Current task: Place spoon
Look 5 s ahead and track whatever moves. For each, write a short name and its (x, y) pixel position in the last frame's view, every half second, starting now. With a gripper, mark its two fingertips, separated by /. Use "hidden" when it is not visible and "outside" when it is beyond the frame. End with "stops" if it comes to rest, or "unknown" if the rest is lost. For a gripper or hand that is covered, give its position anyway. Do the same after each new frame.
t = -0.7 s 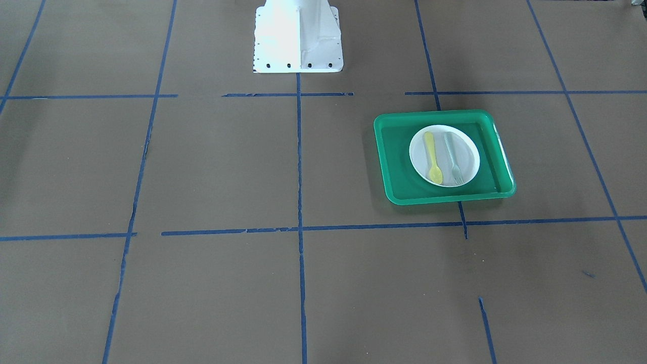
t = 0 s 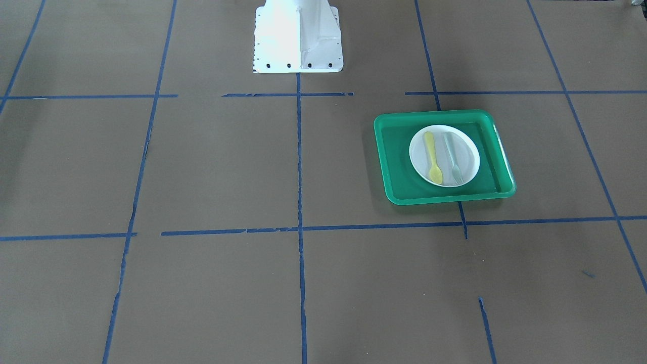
yellow spoon: (434, 160) (434, 160) (434, 160) (434, 160) (434, 160) (434, 160) (434, 160) (434, 160) (436, 159) (432, 159) (419, 160)
black robot gripper: outside outside outside (440, 156)/(472, 157) (430, 156)/(455, 157) (424, 157)/(445, 158) (425, 159)/(442, 159) (427, 160)/(440, 160) (431, 158)/(440, 158) (427, 158)/(436, 157) (412, 157)/(425, 156)

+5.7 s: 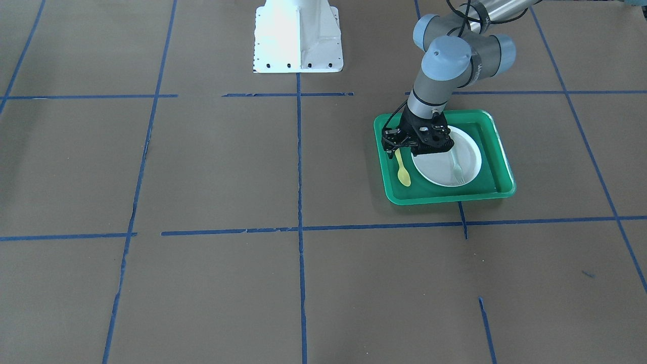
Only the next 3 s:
black robot gripper: (390, 157)/(408, 155) (469, 156)/(502, 156) (525, 155)/(568, 158) outside outside outside outside

